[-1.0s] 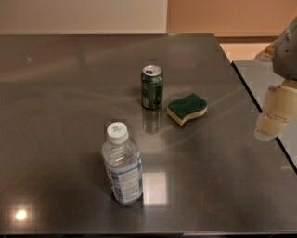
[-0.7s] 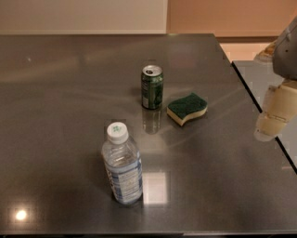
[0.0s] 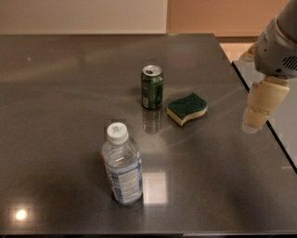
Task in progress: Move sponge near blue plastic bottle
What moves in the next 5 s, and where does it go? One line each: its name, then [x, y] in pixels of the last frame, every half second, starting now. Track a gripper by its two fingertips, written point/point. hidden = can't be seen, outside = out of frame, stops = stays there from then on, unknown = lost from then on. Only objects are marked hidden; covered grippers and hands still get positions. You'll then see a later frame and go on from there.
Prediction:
green and yellow sponge: [187, 109] [187, 109] [187, 109] [187, 109] [187, 109] [187, 109] [187, 109] [187, 108] [187, 107] [189, 114] [191, 121]
robot gripper: [249, 130]/[242, 60] [236, 122]/[226, 62] [224, 116]/[212, 62] [213, 117]/[201, 67] [204, 121]/[191, 73] [197, 124]/[185, 80] [194, 125]/[182, 86] [189, 118]/[183, 94] [189, 114]/[184, 92] [191, 122]/[185, 97] [193, 129]/[186, 103]

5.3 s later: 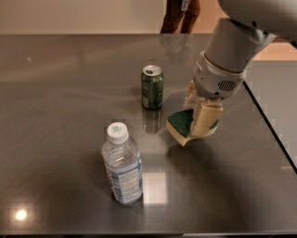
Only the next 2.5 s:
green and yellow sponge: [192, 125] [186, 139] [181, 152] [177, 162] [175, 165] [173, 169]
robot gripper: [194, 134]/[187, 106] [190, 149]/[181, 118] [185, 163]/[175, 130] [182, 174]/[170, 139] [179, 178]/[168, 143] [177, 181]/[166, 147]

